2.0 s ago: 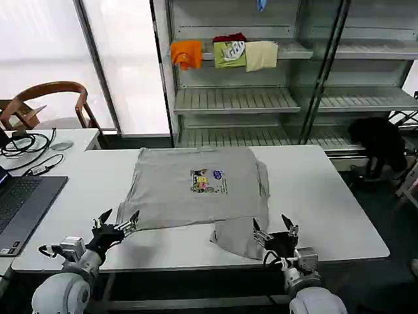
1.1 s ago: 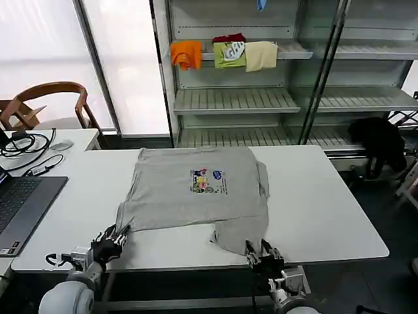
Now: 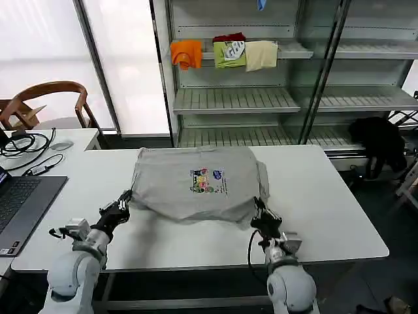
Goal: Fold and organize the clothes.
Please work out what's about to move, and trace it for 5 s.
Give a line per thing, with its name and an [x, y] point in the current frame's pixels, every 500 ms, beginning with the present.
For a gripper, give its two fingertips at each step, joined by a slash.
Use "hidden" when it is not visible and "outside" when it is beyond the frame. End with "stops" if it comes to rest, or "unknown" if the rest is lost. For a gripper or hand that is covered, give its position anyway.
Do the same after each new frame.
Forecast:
gray printed polo shirt: [199, 184] [198, 177] [197, 174] [197, 174] [197, 174] [197, 174] [197, 174] [197, 178] [196, 192] [194, 210] [193, 213]
robot's left gripper: [129, 178]/[129, 178] [128, 174]/[128, 173] [120, 173]/[140, 171] [117, 174]/[138, 173] [123, 188]/[144, 189] [134, 194]/[134, 194] [134, 198]/[134, 198] [129, 199]/[129, 199] [113, 223]/[113, 223] [95, 241]/[120, 239] [76, 218]/[104, 216]
robot's right gripper: [255, 179]/[255, 179] [252, 162]/[252, 162] [240, 160]/[260, 159] [242, 157]/[262, 156] [242, 176]/[262, 175] [262, 187]/[262, 187] [259, 190]/[259, 190] [259, 196]/[259, 196] [263, 216]/[263, 216] [251, 238]/[275, 235] [254, 204]/[281, 201]

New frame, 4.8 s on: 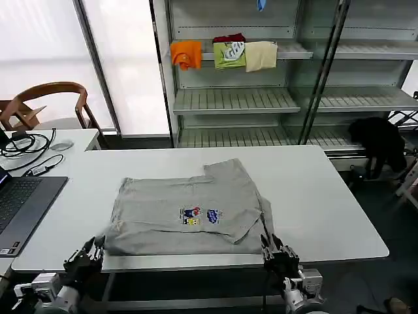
gray printed polo shirt: [193, 213] [193, 213] [192, 213] [192, 213] [192, 212] [192, 212] [191, 212] [190, 218] [189, 224] [188, 228] [187, 228]
robot's left gripper: [80, 234]/[108, 231] [92, 192]/[117, 192] [116, 176]/[137, 178] [123, 175]/[138, 177] [132, 182]/[132, 182] [133, 182]/[133, 182] [131, 170]/[131, 170] [127, 179]/[127, 179] [124, 195]/[125, 195] [111, 208]/[131, 211] [103, 219]/[126, 221]
robot's right gripper: [256, 225]/[282, 223] [242, 174]/[266, 171] [231, 160]/[250, 157] [229, 164]/[247, 161] [236, 167]/[236, 167] [236, 164]/[236, 164] [230, 156]/[230, 156] [241, 172]/[241, 172] [246, 196]/[246, 196] [247, 212]/[269, 208] [263, 197]/[287, 195]

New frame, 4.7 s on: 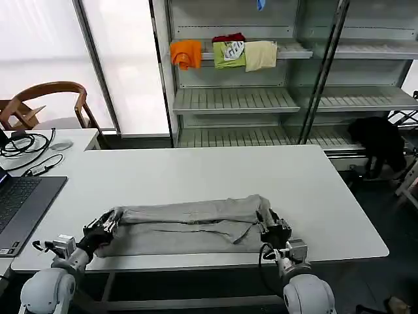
gray printed polo shirt: [187, 228] [187, 228] [187, 228] [185, 228] [120, 220] [128, 222] [137, 223] [143, 224] stops
robot's left gripper: [106, 212]/[128, 215] [113, 223]/[117, 223] [119, 225]/[120, 225] [112, 218]/[112, 218] [38, 189]/[38, 189] [88, 181]/[88, 181] [163, 206]/[164, 206] [176, 214]/[197, 220] [151, 202]/[173, 206] [101, 204]/[124, 206] [107, 212]/[119, 212]
robot's right gripper: [254, 209]/[277, 205] [265, 193]/[289, 192] [265, 191]/[290, 190] [264, 190]/[288, 190] [257, 191]/[280, 190] [258, 197]/[281, 195] [264, 199]/[287, 197] [261, 199]/[284, 197] stops

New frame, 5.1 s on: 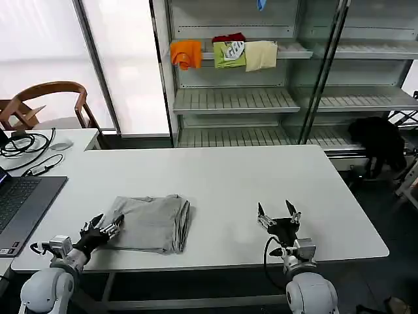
gray printed polo shirt: [144, 224] [140, 223] [131, 221] [116, 218] [100, 216] [117, 213] [158, 209] [175, 208] [176, 209] [178, 209] [189, 211]
robot's left gripper: [113, 214]/[115, 214] [119, 216]/[119, 216] [86, 199]/[86, 199] [22, 155]/[23, 155] [92, 194]/[97, 196] [160, 199]/[160, 199] [194, 196]/[215, 201] [185, 179]/[208, 182] [140, 172]/[165, 173] [126, 172]/[151, 173] [123, 173]/[148, 174]
robot's right gripper: [259, 200]/[283, 197] [259, 199]/[283, 197] [260, 199]/[284, 196] [258, 200]/[281, 198] [266, 205]/[289, 204] [267, 203]/[290, 201] [262, 199]/[285, 197] [231, 195]/[252, 195] [206, 208]/[206, 208] [204, 212]/[204, 212] [219, 211]/[219, 211]

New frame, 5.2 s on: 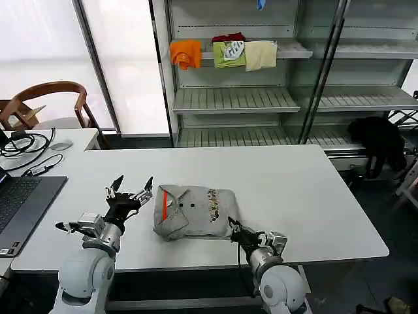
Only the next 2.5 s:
robot's left gripper: [125, 175]/[150, 176] [125, 176]/[149, 178] [124, 178]/[149, 179] [119, 179]/[143, 179] [120, 189]/[143, 190] [121, 196]/[144, 196]
robot's right gripper: [218, 212]/[237, 215] [227, 218]/[249, 215] [235, 222]/[257, 216] [260, 197]/[284, 191] [277, 187]/[301, 180] [281, 183]/[306, 177]

